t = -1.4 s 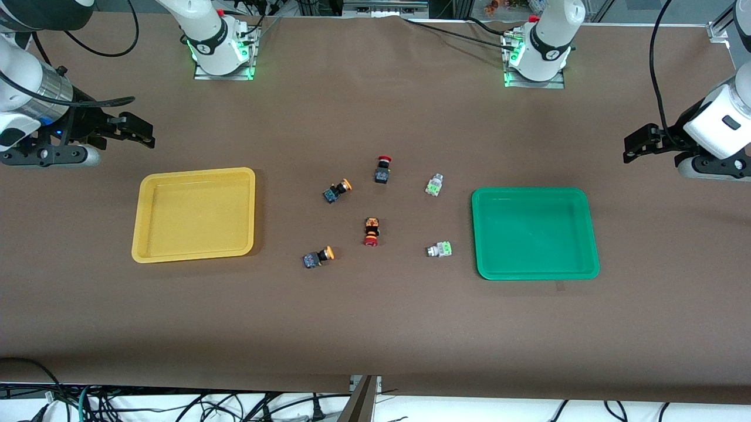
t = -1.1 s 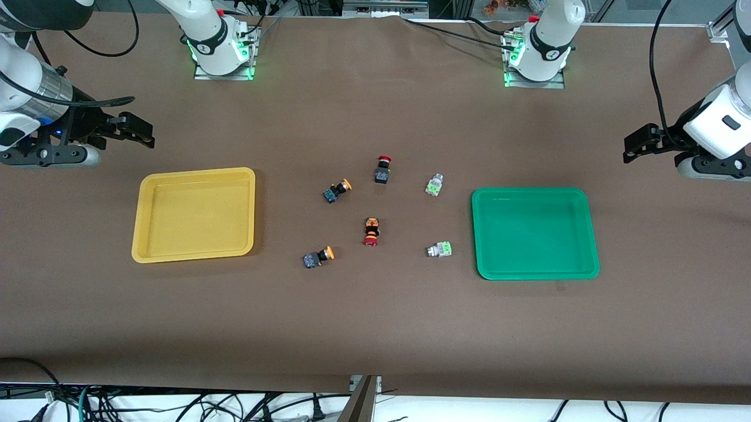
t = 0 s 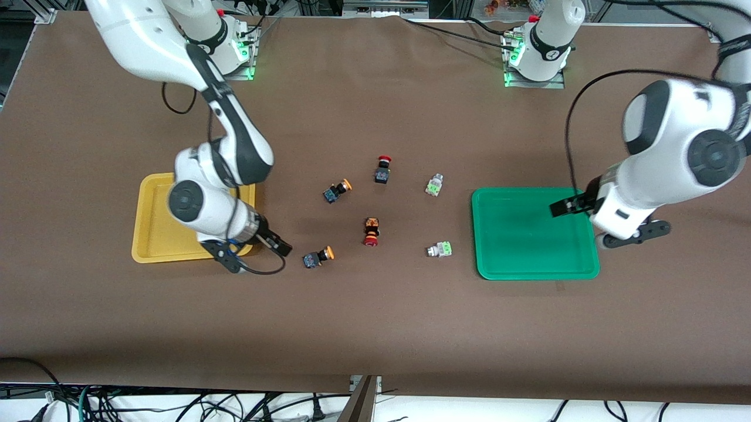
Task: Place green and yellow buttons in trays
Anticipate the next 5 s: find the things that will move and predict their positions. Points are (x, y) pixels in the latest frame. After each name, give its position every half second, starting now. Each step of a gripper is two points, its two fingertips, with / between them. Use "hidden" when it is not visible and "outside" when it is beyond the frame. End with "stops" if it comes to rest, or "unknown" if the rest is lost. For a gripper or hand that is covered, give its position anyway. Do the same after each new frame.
yellow-capped black button: (318, 257) (318, 257) (318, 254) (315, 247) (250, 225) (211, 207) (204, 202) stops
yellow-capped black button: (337, 190) (337, 190) (337, 190) (337, 190) (337, 190) (337, 190) (337, 190) (337, 190) (338, 190) (330, 192) (304, 196)
green and white button: (439, 249) (439, 249) (439, 249) (439, 249) hidden hidden hidden hidden hidden (518, 239) (518, 239)
robot's left gripper: (553, 213)/(589, 203) (487, 246)/(509, 220) (457, 267)/(463, 236) (437, 268)/(440, 238) (432, 266)/(435, 241) (434, 263)/(436, 249) (470, 260)/(476, 247) (511, 243)/(520, 232) (515, 235)/(543, 213) (468, 179)/(505, 178) (433, 179)/(463, 191)
robot's right gripper: (266, 230)/(289, 249) (299, 244)/(317, 267) (306, 250)/(322, 270) (309, 254)/(318, 262) (242, 236)/(255, 240) (198, 211)/(211, 213) (212, 206)/(238, 214) (297, 188)/(318, 205) (330, 187)/(348, 204) (335, 193)/(344, 200) (275, 195)/(287, 201)

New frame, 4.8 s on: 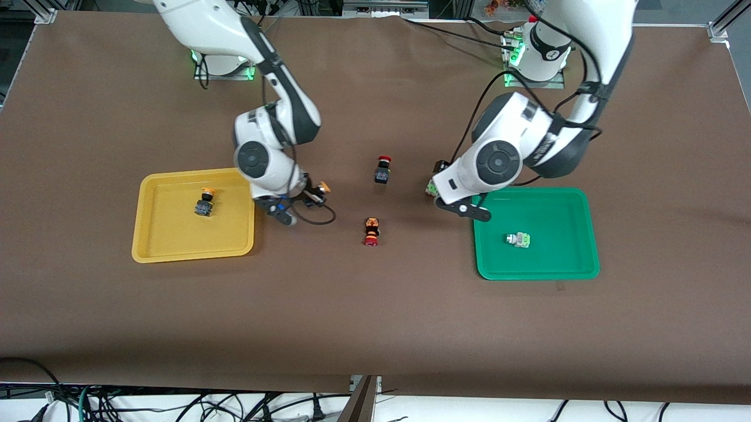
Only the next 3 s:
yellow-capped black button: (317, 193) (283, 200) (249, 206) (233, 209) stops
green and white button: (434, 184) hidden hidden hidden hidden hidden (567, 230)
robot's left gripper: (444, 175)/(477, 184) (427, 178)/(454, 191) (424, 184)/(446, 197) (439, 186)/(451, 192) (518, 200)/(532, 205) (553, 224)/(573, 232) (605, 216)/(649, 226)
robot's right gripper: (309, 193)/(320, 200) (230, 199)/(243, 204) (226, 204)/(239, 208) (218, 203)/(245, 212) (179, 172)/(213, 177) (135, 146)/(175, 150) (125, 153)/(165, 156)

